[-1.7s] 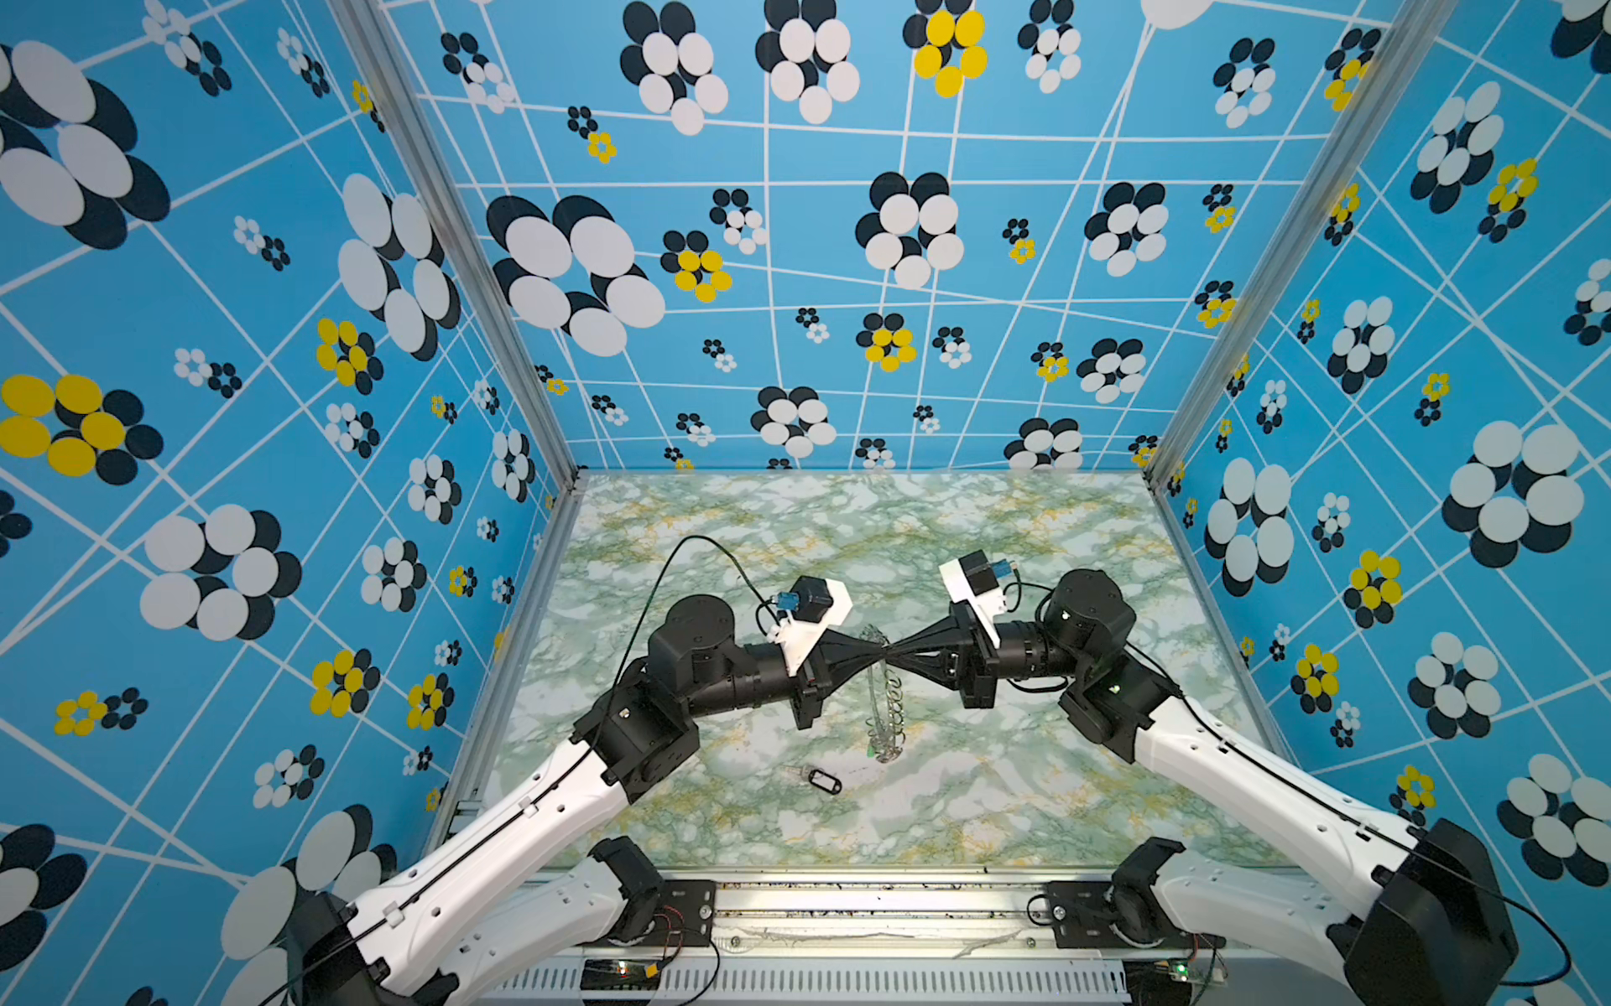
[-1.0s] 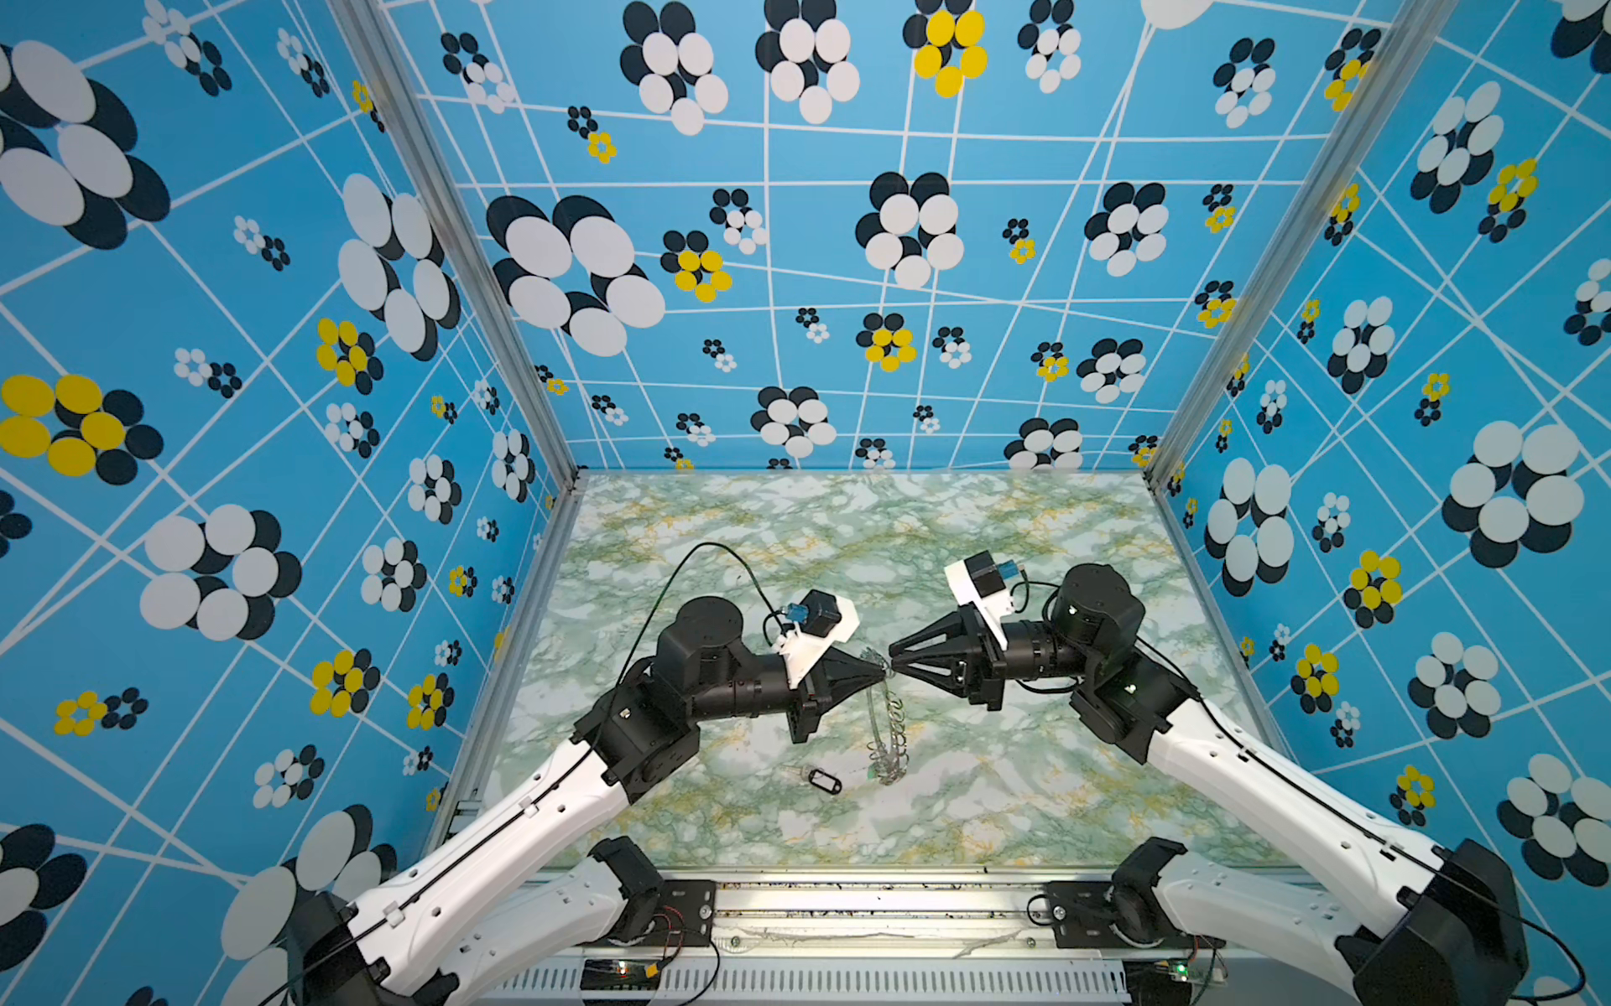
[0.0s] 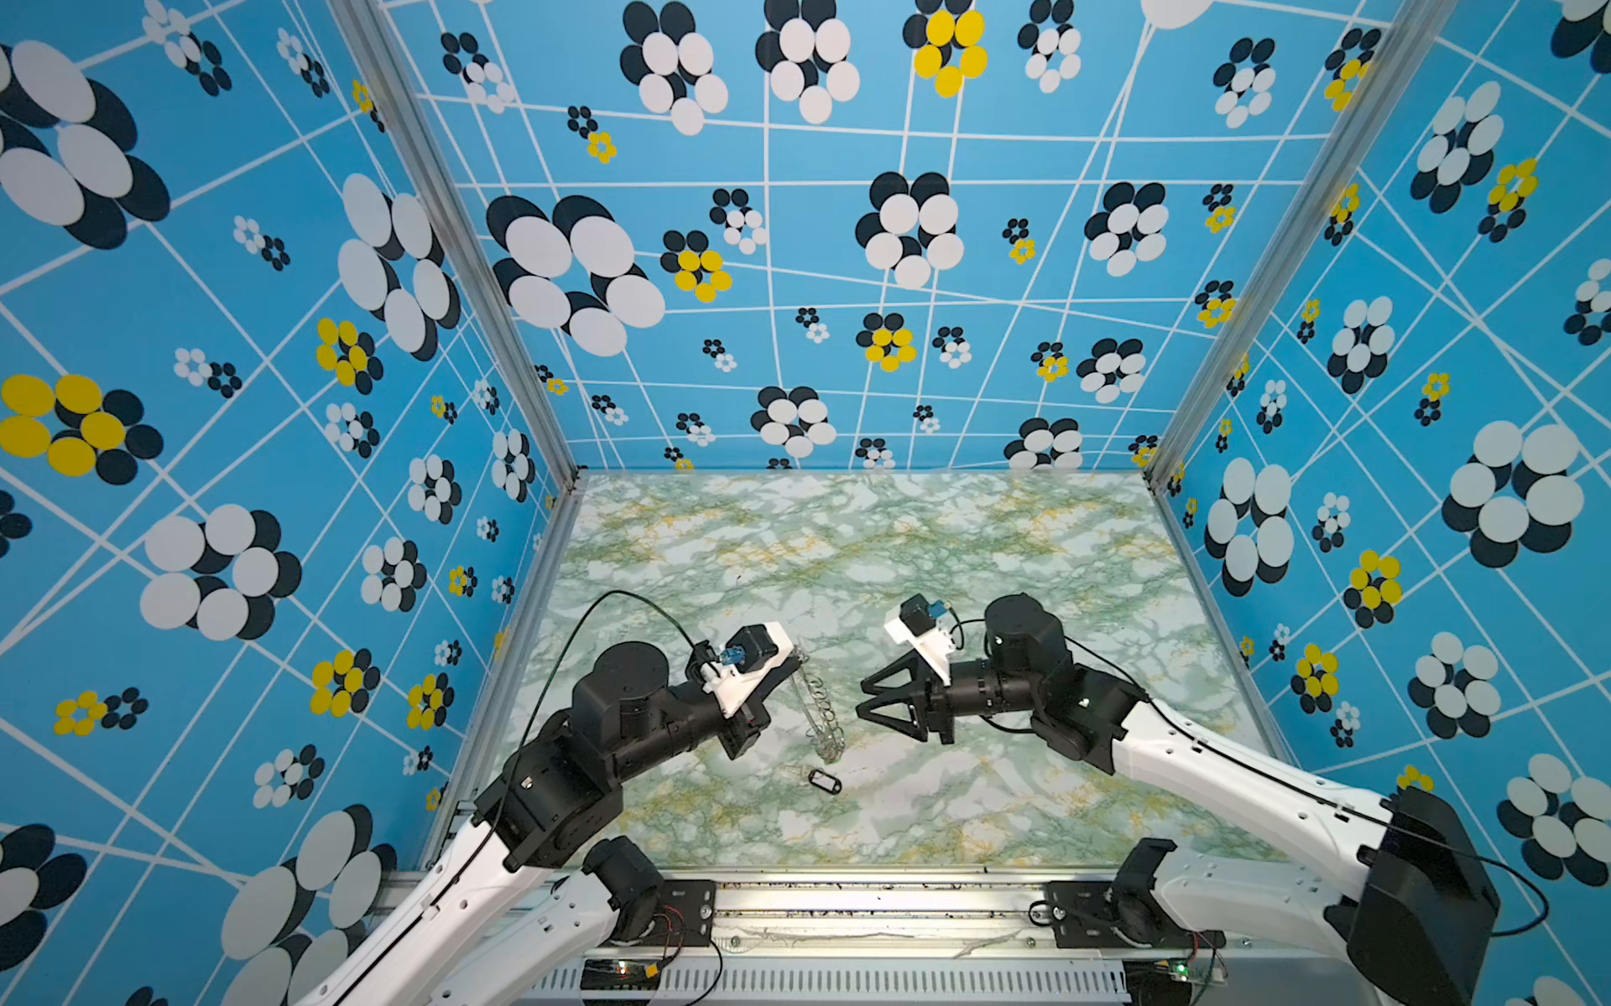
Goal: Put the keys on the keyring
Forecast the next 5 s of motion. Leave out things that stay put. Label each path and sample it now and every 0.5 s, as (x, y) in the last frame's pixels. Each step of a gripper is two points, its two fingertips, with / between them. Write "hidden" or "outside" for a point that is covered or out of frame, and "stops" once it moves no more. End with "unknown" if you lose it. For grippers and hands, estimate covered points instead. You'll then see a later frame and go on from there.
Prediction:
metal ring plate with keyrings: (813, 704) (770, 683) (730, 664) stops
key with black tag: (821, 780) (821, 780) (821, 780) (821, 780) (821, 780) (823, 781) (831, 773) (841, 758) (849, 754) stops
robot's left gripper: (799, 662)/(799, 662) (738, 643)/(739, 644) (709, 630)/(710, 631) stops
robot's right gripper: (858, 710)/(862, 688) (830, 782)/(846, 761) (833, 784)/(836, 765) (821, 780)/(820, 762) (823, 790)/(820, 773) (814, 783)/(813, 771) (822, 774)/(822, 774) (844, 737)/(844, 736) (862, 753)/(863, 751) stops

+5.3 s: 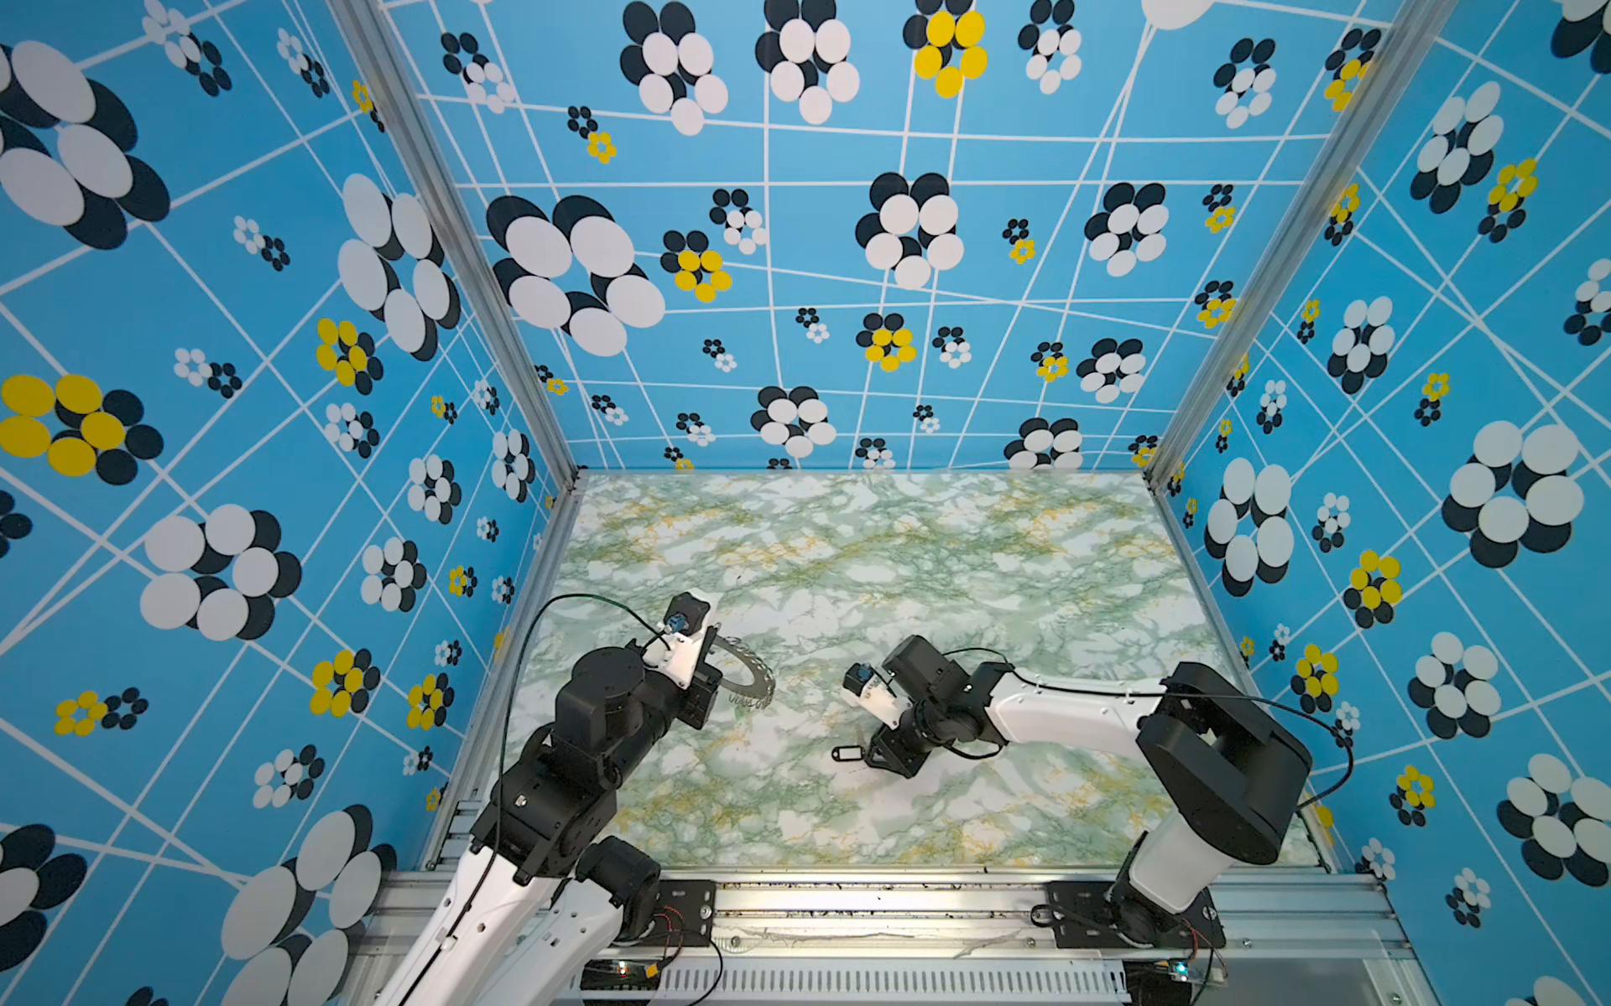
metal ring plate with keyrings: (730, 672) (731, 672) (748, 676) (810, 689) (903, 693) (928, 710) (932, 730) (941, 749) (938, 744) (944, 744) (935, 756)
key with black tag: (853, 752) (855, 751) (870, 737) (903, 698) (960, 666) (975, 682) (972, 703) (961, 712) (958, 719) stops
robot's left gripper: (714, 631)/(714, 631) (714, 631)/(714, 631) (727, 635)/(727, 636) (806, 658)/(806, 659) (898, 643)/(899, 644) (933, 659)/(933, 661) (935, 692)/(936, 693) (940, 704)/(940, 706) stops
robot's right gripper: (868, 762)/(876, 752) (869, 755)/(869, 755) (875, 735)/(875, 735) (912, 694)/(912, 694) (974, 666)/(974, 666) (988, 679)/(988, 679) (980, 700)/(981, 700) (971, 705)/(971, 704) (971, 712)/(971, 712) stops

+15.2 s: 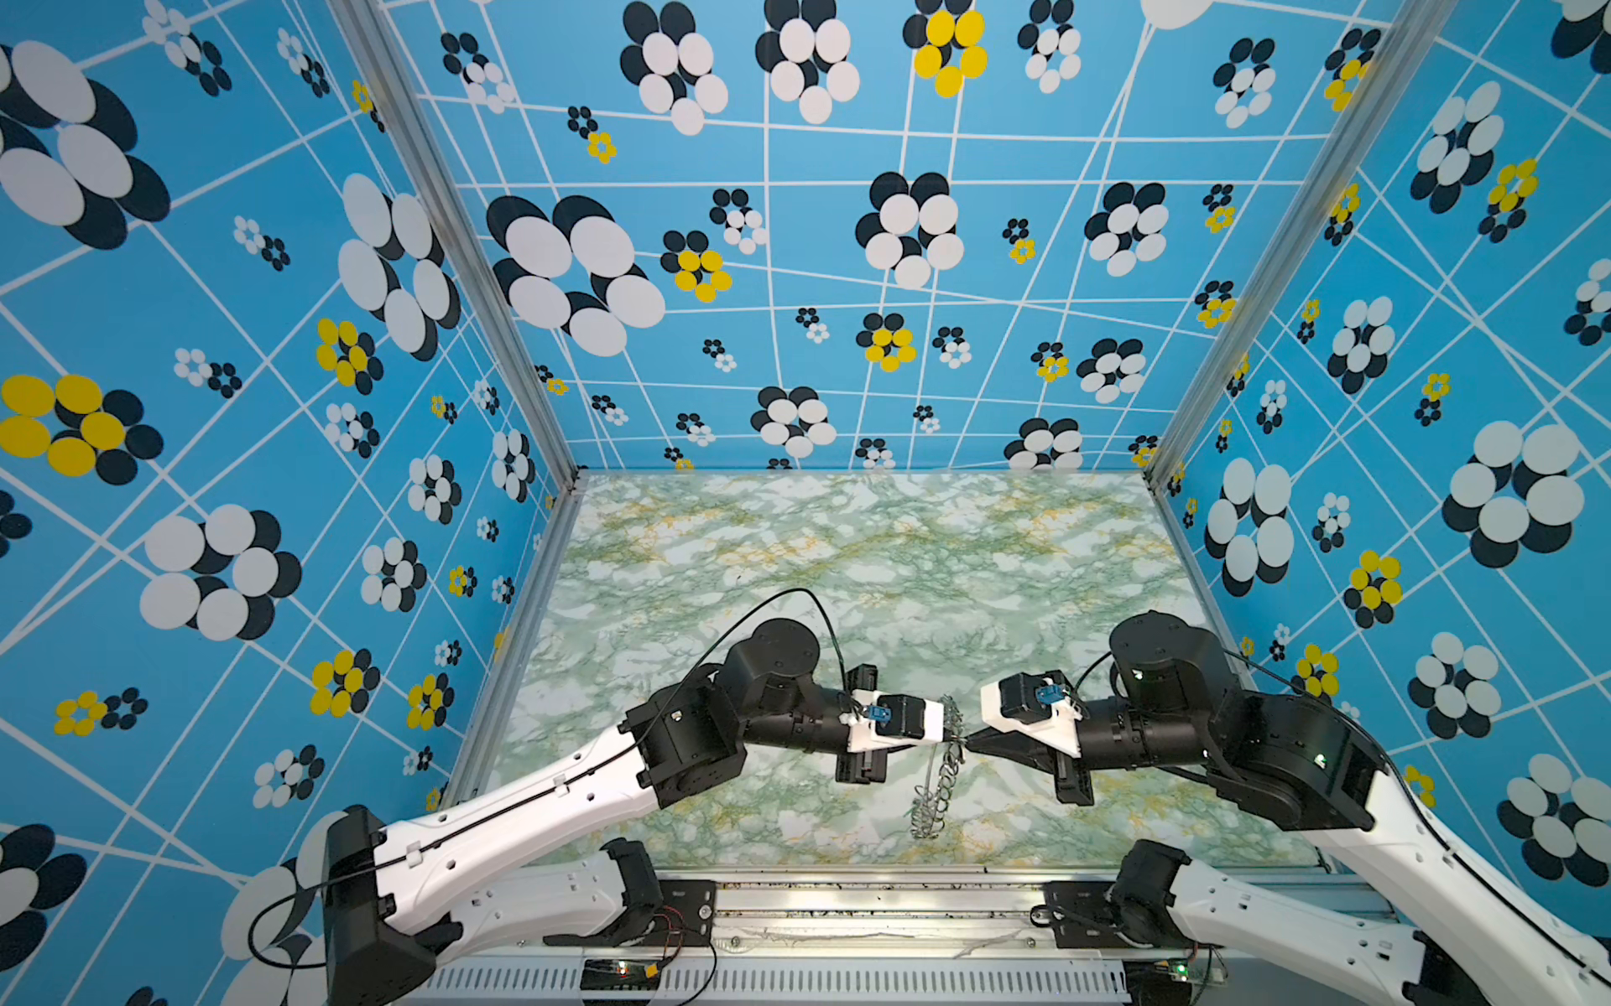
key with black tag: (959, 749) (959, 750) (959, 754) (959, 763) (959, 769) (959, 770) (961, 777) (963, 784) (959, 780) stops

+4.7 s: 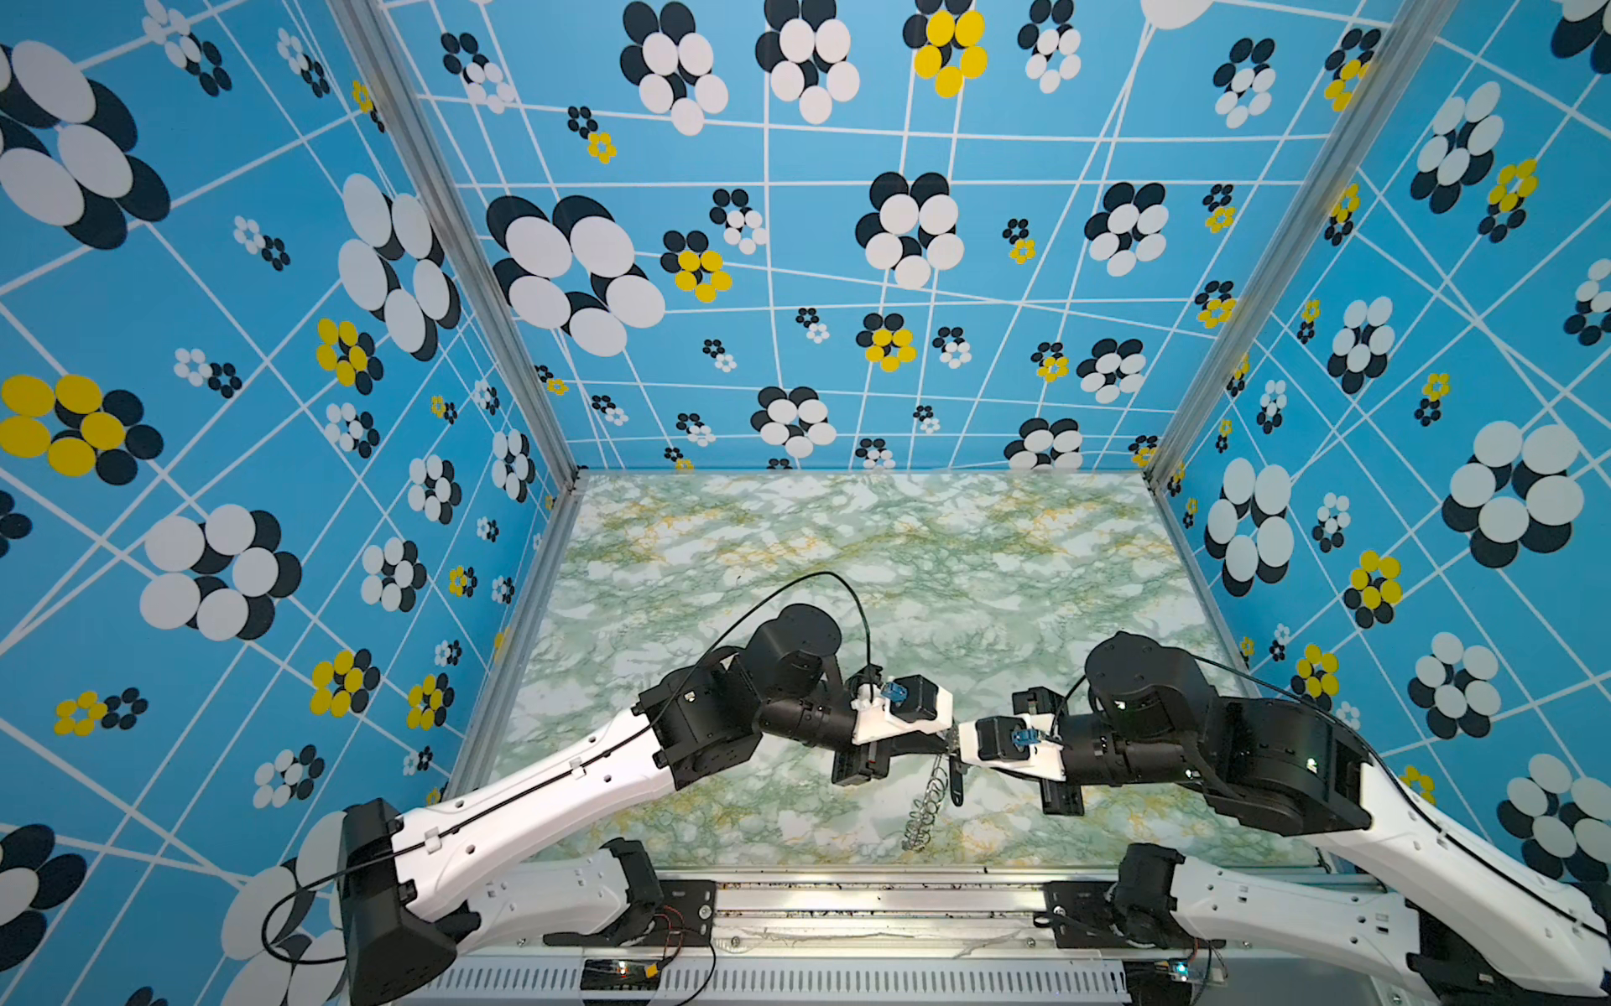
metal ring plate with keyrings: (931, 780) (931, 775) (932, 774) (939, 751) (935, 743) stops
key with black tag: (957, 777) (951, 767) (953, 755) (949, 726) (948, 719) stops
robot's left gripper: (945, 745)/(945, 746) (944, 740)/(944, 741) (945, 740)/(945, 741) (948, 714)/(948, 715) (944, 704)/(944, 705) (934, 700)/(934, 701) stops
robot's right gripper: (958, 759)/(958, 758) (962, 765)/(962, 764) (961, 765)/(961, 765) (983, 784)/(985, 728) (973, 709)/(995, 654) (964, 721)/(969, 678) (952, 713)/(953, 680) (949, 712)/(949, 685) (944, 707)/(944, 685) (940, 705)/(940, 700) (944, 700)/(944, 699)

